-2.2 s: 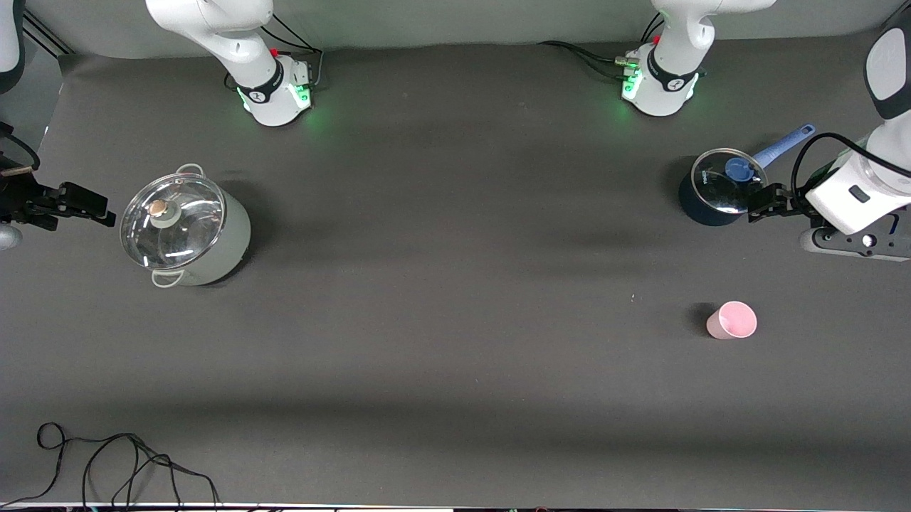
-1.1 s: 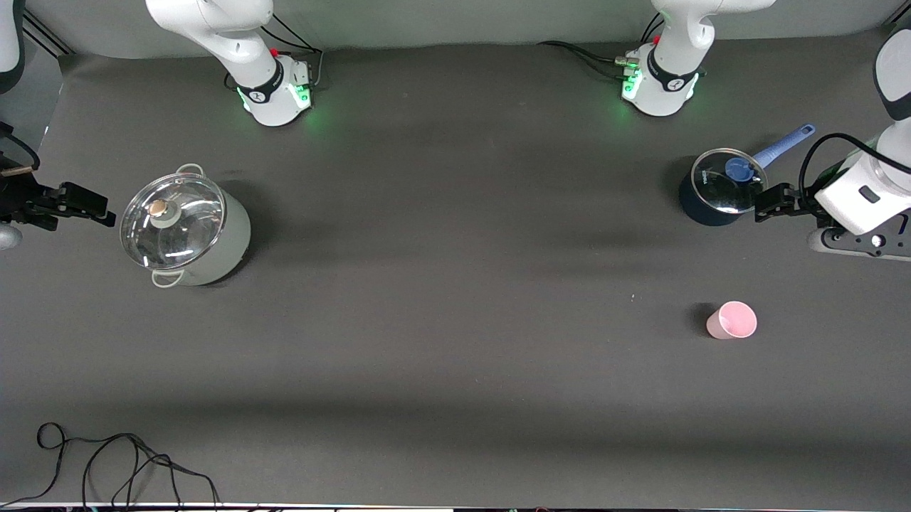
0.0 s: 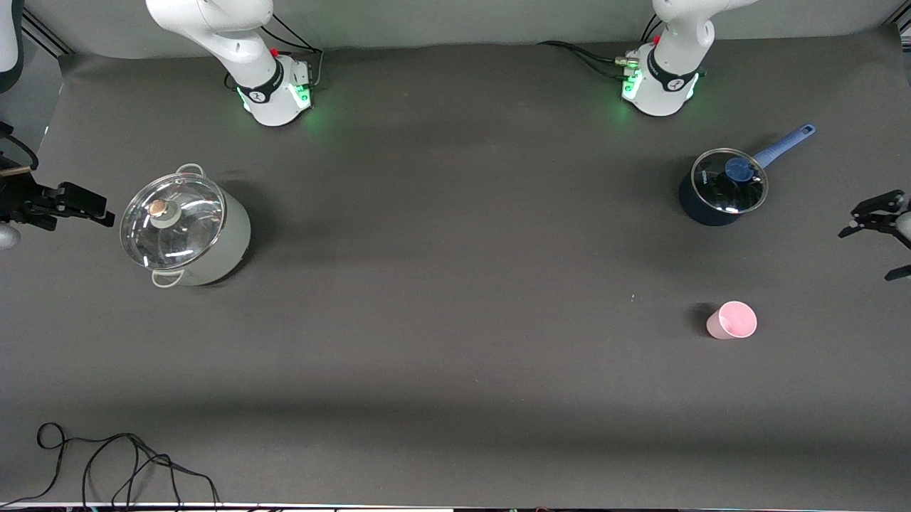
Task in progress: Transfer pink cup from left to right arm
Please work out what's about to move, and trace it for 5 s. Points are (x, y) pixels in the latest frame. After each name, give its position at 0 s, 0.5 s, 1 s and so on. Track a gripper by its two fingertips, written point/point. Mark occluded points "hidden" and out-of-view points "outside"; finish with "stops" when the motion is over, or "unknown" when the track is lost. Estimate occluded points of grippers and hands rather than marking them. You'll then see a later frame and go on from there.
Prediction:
pink cup: (732, 320) (732, 320) (732, 320) (732, 320) (732, 320) (732, 320) (732, 320) (721, 324) (704, 332) (662, 347) (572, 366)
robot's left gripper: (842, 236)/(884, 275) (855, 251)/(886, 295) (818, 271)/(839, 313) (779, 284)/(797, 322) (742, 293)/(759, 330) (726, 301)/(744, 338) (717, 311)/(735, 347) (703, 316)/(720, 351) (692, 327)/(705, 353) (640, 341)/(652, 368) (549, 369)/(560, 399)
robot's right gripper: (57, 225)/(110, 222) (57, 225)/(110, 222) (57, 225)/(111, 222) (57, 225)/(111, 222) (57, 225)/(111, 222) (57, 225)/(111, 222) (57, 225)/(111, 222) (57, 225)/(111, 222) (56, 223)/(109, 223) (68, 203)/(114, 219) (87, 186)/(119, 221)

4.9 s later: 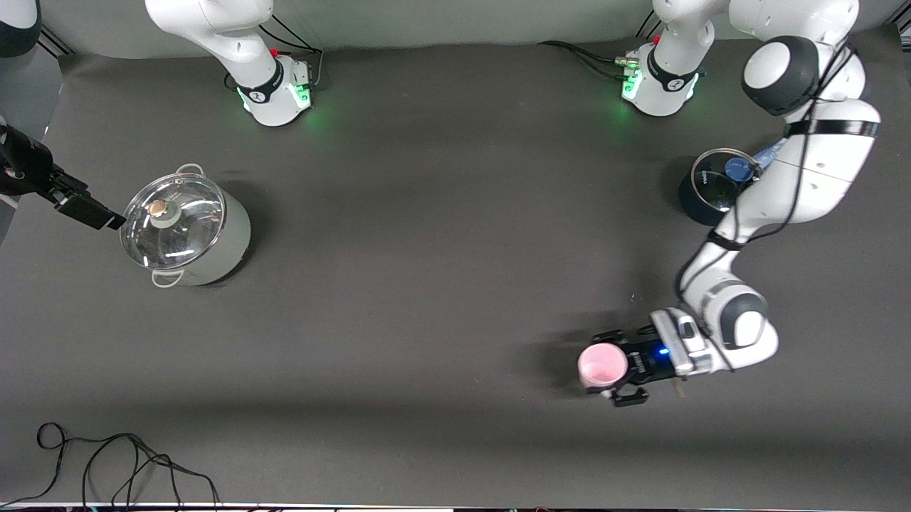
pink cup: (602, 366) (500, 368) (417, 353) (365, 319) (348, 301) stops
robot's left gripper: (577, 361)/(587, 391) (475, 366)/(487, 397) (396, 353)/(413, 386) (339, 312)/(358, 344) (327, 300)/(346, 332) (324, 294)/(343, 325) (327, 297)/(346, 328) (338, 309)/(356, 339) stops
robot's right gripper: (85, 192)/(120, 223) (89, 184)/(120, 220) (91, 184)/(120, 220) (144, 209)/(172, 247) (223, 215)/(254, 255) (251, 217)/(284, 257) (282, 235)/(317, 274) (309, 262)/(342, 299) (317, 269)/(350, 305) (328, 280)/(343, 296) (335, 288)/(336, 289)

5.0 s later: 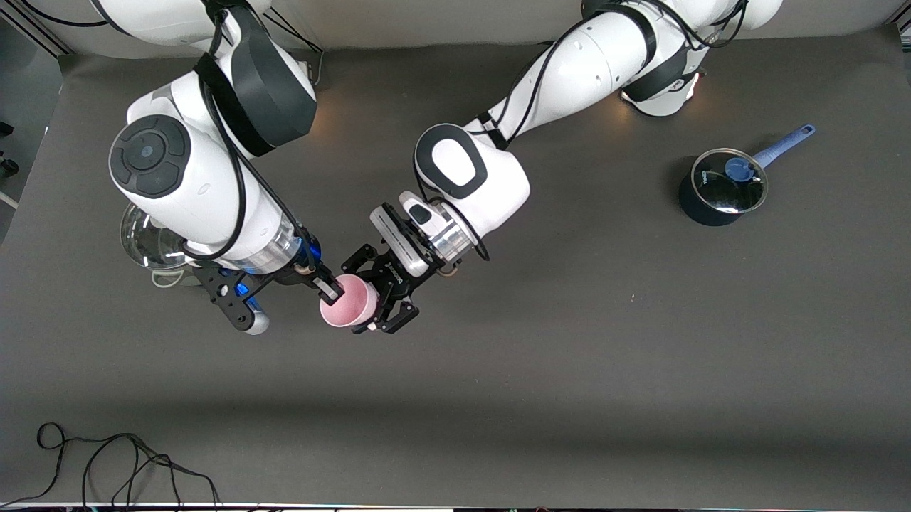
pink cup: (349, 300) (340, 311) (241, 342) (123, 349) (57, 331) (81, 335) (144, 361) (176, 369) (183, 370) stops
robot's left gripper: (333, 304)/(351, 334) (339, 304)/(366, 345) (394, 350)/(418, 394) (492, 368)/(503, 415) (622, 340)/(619, 384) (719, 303)/(707, 345) (804, 272)/(807, 323) (832, 258)/(874, 302) (809, 265)/(863, 292) (871, 272)/outside (850, 272)/outside
robot's right gripper: (335, 288)/(336, 289) (325, 299)/(326, 300) (229, 332)/(230, 333) (89, 347)/(90, 348) (12, 320)/(14, 320) (54, 344)/(55, 344) (125, 362)/(126, 362) (159, 371)/(160, 371) (164, 371)/(165, 371) (167, 372)/(168, 371) (157, 371)/(178, 371)

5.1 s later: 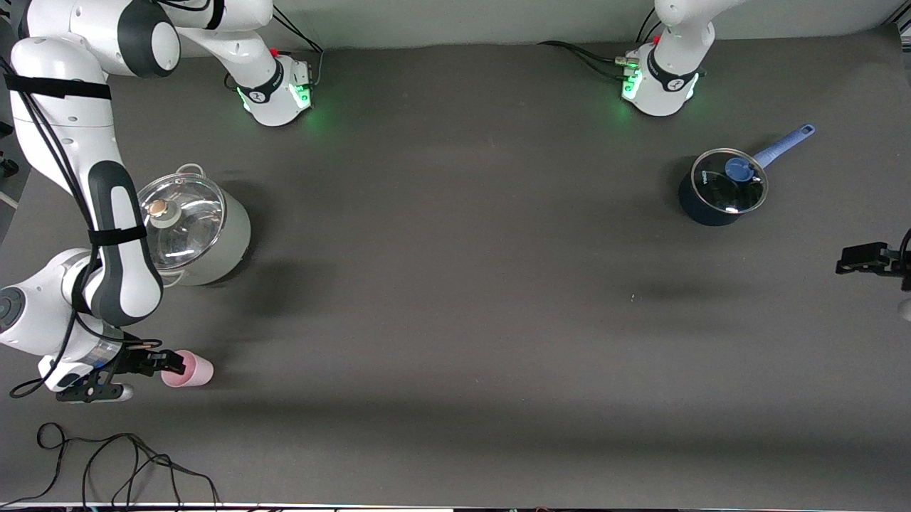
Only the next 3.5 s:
robot's left gripper: (839, 268)/(899, 283) (774, 237)/(827, 229) (759, 235)/(815, 230) (780, 239)/(840, 239) (768, 231)/(826, 234) (760, 215)/(821, 223) (771, 227)/(833, 238) (769, 230)/(830, 241)
robot's right gripper: (152, 371)/(181, 370) (121, 356)/(161, 350) (55, 292)/(104, 284) (50, 257)/(102, 251) (63, 246)/(116, 240) (51, 231)/(102, 228) (63, 231)/(114, 230) (64, 226)/(116, 225)

